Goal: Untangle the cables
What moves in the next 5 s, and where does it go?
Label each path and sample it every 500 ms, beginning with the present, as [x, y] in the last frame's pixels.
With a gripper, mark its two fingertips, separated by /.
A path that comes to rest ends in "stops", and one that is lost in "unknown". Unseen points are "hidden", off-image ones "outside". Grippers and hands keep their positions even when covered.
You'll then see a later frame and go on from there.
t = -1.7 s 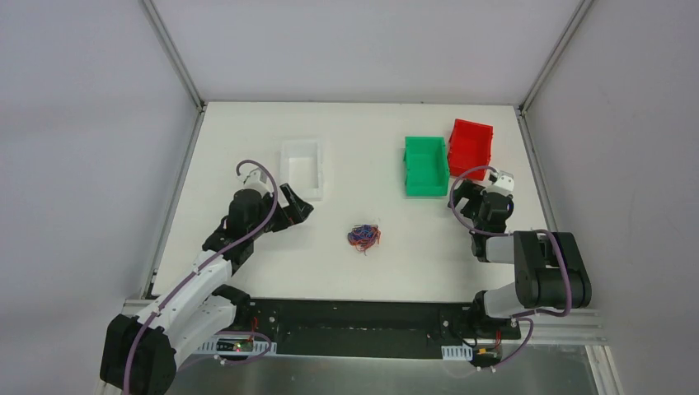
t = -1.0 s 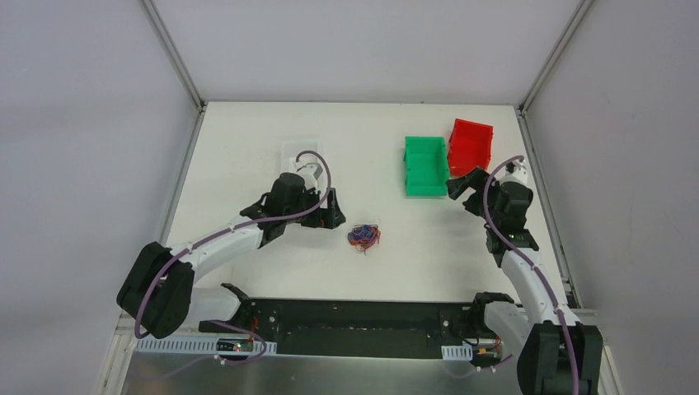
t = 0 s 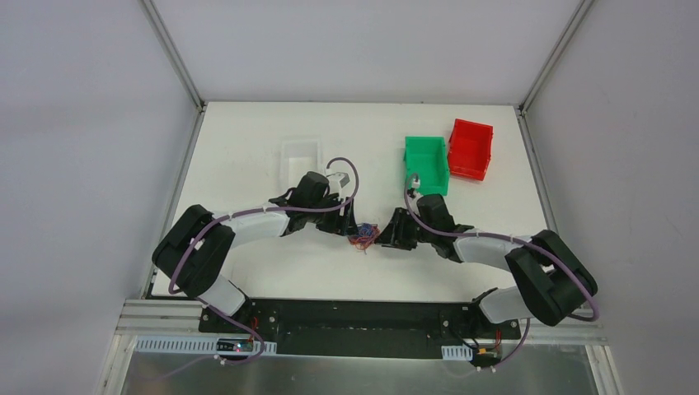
tangled bundle of red, blue and purple cables: [364, 237] [363, 236] [363, 235] [361, 234] [354, 231] [348, 228] [348, 230] [345, 230] [344, 230] [352, 226] [354, 224]
thin blue cable: [365, 232] [365, 231] [365, 230] [362, 230] [352, 228] [343, 226] [341, 228] [341, 228] [340, 228] [349, 225] [352, 224]
robot's left gripper: [344, 227]/[359, 231] [351, 223]/[363, 225] [348, 229]/[361, 231] [356, 226]/[357, 226] [348, 225]/[348, 225] [321, 225]/[321, 225] [322, 232]/[322, 232] [330, 230]/[330, 230] stops
robot's right gripper: [374, 240]/[381, 242] [373, 230]/[383, 233] [377, 231]/[384, 233] [375, 233]/[375, 233] [409, 222]/[409, 222] [466, 232]/[466, 232] [442, 217]/[457, 229] [371, 232]/[386, 232] [340, 231]/[355, 229] [361, 223]/[375, 223] [404, 224]/[419, 226]

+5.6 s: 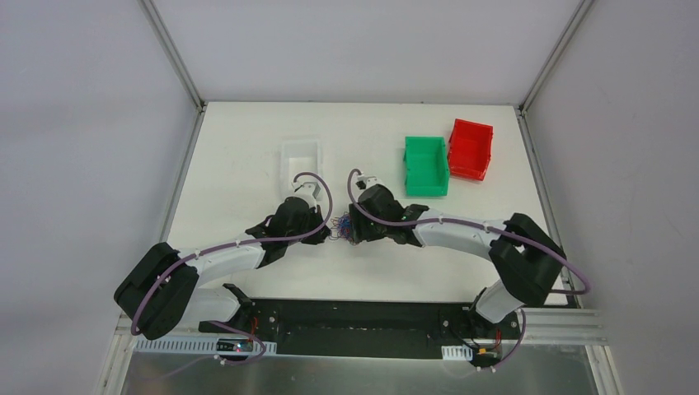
tangled bundle of red, blue and purple cables: [349, 226] [359, 227] [394, 225] [400, 228] [398, 229] [398, 229] [398, 229] [393, 231] [385, 228] [411, 229] [418, 228]
thin blue cable: [347, 226] [358, 227] [396, 227] [401, 230] [398, 231] [398, 231] [398, 231] [394, 232] [388, 229] [414, 229] [419, 229]
robot's left gripper: [329, 230]/[330, 230] [330, 230]/[330, 230] [330, 229]/[330, 229] [329, 230]/[329, 230] [325, 229]/[332, 230] [334, 210]/[353, 215] [378, 217]/[396, 225] [381, 229]/[382, 229] [365, 234]/[365, 234] [311, 214]/[312, 214] [271, 212]/[272, 212]
robot's right gripper: [351, 234]/[366, 231] [364, 226]/[377, 225] [423, 230]/[437, 233] [423, 211]/[450, 222] [403, 214]/[431, 221] [413, 219]/[436, 227] [424, 222]/[444, 233] [406, 233]/[427, 244] [397, 226]/[411, 231] [433, 227]/[440, 230] [462, 224]/[464, 226]

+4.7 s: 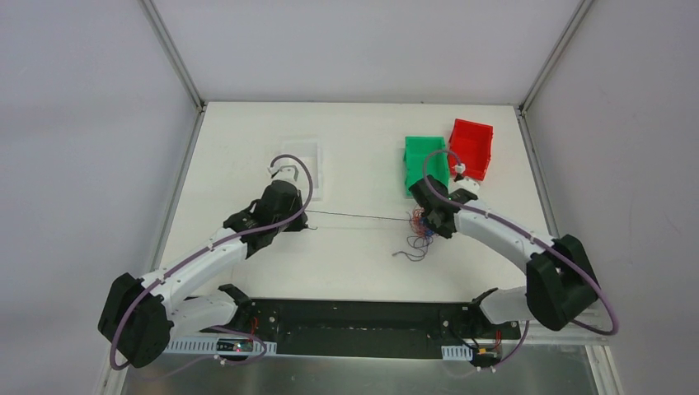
tangled bundle of red, blue and purple cables: [421, 230] [416, 227] [415, 228] [415, 228] [395, 227] [374, 226] [364, 227] [361, 229] [371, 224] [390, 226] [386, 228]
thin blue cable: [424, 229] [417, 229] [415, 230] [415, 230] [396, 228] [376, 226] [366, 227] [361, 229] [363, 220] [361, 224] [353, 229]
robot's left gripper: [303, 215]/[303, 215] [277, 214]/[278, 214] [326, 210]/[352, 219] [378, 214]/[400, 225] [401, 226]/[402, 226] [346, 213]/[347, 213] [342, 227]/[342, 227] [341, 231]/[341, 231] [332, 223]/[333, 223] [304, 219]/[304, 219] [310, 220]/[312, 220]
robot's right gripper: [438, 224]/[445, 228] [457, 223]/[458, 223] [437, 216]/[445, 222] [426, 225]/[439, 234] [424, 236]/[425, 237] [470, 230]/[470, 230] [411, 218]/[432, 230] [366, 227]/[391, 228] [387, 222]/[408, 224] [446, 220]/[456, 226] [441, 217]/[444, 218]

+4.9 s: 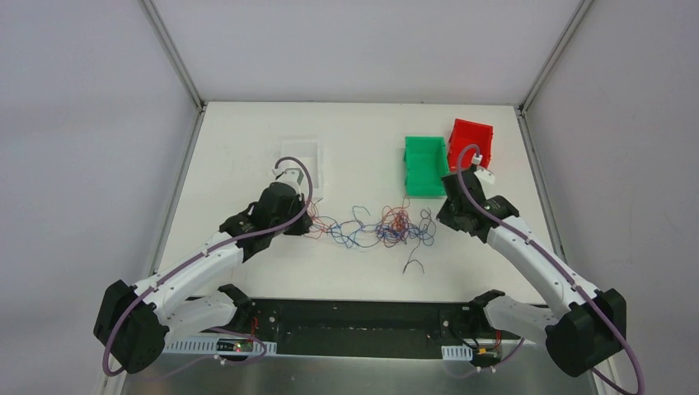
tangled bundle of red, blue and purple cables: [387, 228] [385, 229] [384, 229] [384, 229] [387, 225] [383, 233] [382, 235] [387, 232] [394, 227] [405, 226] [402, 231]
thin blue cable: [353, 229] [353, 231] [353, 231] [353, 232] [365, 211] [359, 205] [355, 187] [347, 183] [337, 185] [333, 192] [318, 197]
robot's left gripper: [310, 220]/[311, 220] [305, 221]/[323, 222] [332, 219]/[350, 227] [342, 220]/[354, 228] [348, 203]/[348, 203] [357, 180]/[357, 180] [353, 173]/[353, 174] [335, 124]/[336, 124] [262, 106]/[262, 106] [244, 121]/[244, 121] [270, 150]/[270, 150]
robot's right gripper: [444, 217]/[445, 217] [408, 223]/[427, 228] [415, 228]/[417, 228] [420, 220]/[421, 221] [402, 223]/[429, 230] [374, 211]/[398, 212] [347, 218]/[369, 212] [340, 219]/[361, 219] [398, 223]/[408, 228] [452, 223]/[452, 223] [410, 220]/[434, 229]

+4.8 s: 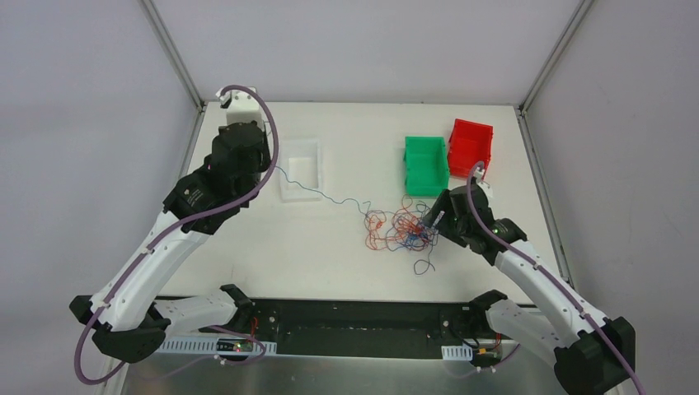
tangled bundle of red, blue and purple cables: [403, 230] [401, 231] [400, 232] [410, 234] [436, 235] [450, 234] stops
thin blue cable: [320, 193] [313, 205] [309, 202] [311, 197] [320, 192] hidden [293, 181] [284, 156] [289, 142] [292, 166] [297, 171]
robot's left gripper: [256, 136]/[256, 136] [267, 154]/[267, 154] [248, 149]/[249, 149] [236, 149]/[237, 149] [230, 149]/[230, 149] [250, 155]/[250, 155] [276, 144]/[277, 144] [269, 92]/[269, 92] [264, 77]/[264, 77] [282, 113]/[282, 113] [293, 146]/[293, 146]
robot's right gripper: [425, 219]/[446, 231] [378, 224]/[406, 225] [364, 235]/[391, 231] [382, 235]/[386, 235] [431, 230]/[431, 230] [433, 230]/[433, 230] [416, 219]/[442, 230] [417, 216]/[442, 228] stops

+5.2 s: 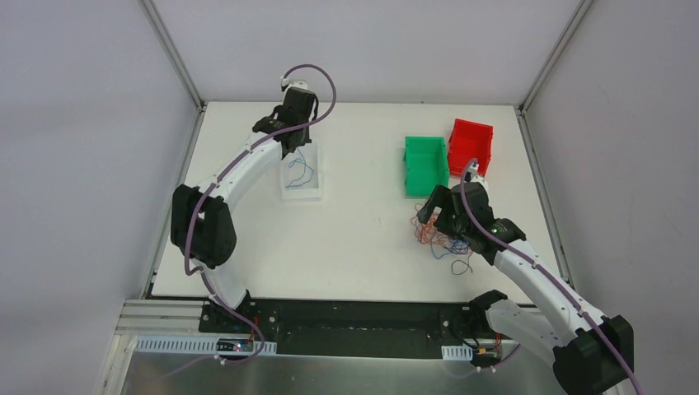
tangled bundle of red, blue and purple cables: [444, 234] [444, 234] [444, 234] [444, 234] [444, 234] [444, 234] [443, 233] [432, 233] [419, 234] [416, 234] [382, 243]
robot's left gripper: [295, 135]/[296, 135] [290, 116]/[291, 116] [295, 151]/[295, 151] [300, 158]/[301, 158] [301, 162]/[303, 162] [284, 151]/[313, 149] [290, 190]/[318, 186] [303, 214]/[327, 213] [314, 219]/[338, 220] [322, 224]/[346, 226] [328, 228]/[350, 231]
robot's right gripper: [419, 214]/[445, 225] [420, 213]/[446, 224] [418, 214]/[444, 225] [418, 214]/[443, 225] [418, 215]/[443, 226] [421, 215]/[447, 228] [443, 219]/[468, 236] [400, 237]/[426, 246] [419, 206]/[444, 220] [401, 233]/[423, 245] [364, 222]/[388, 230]

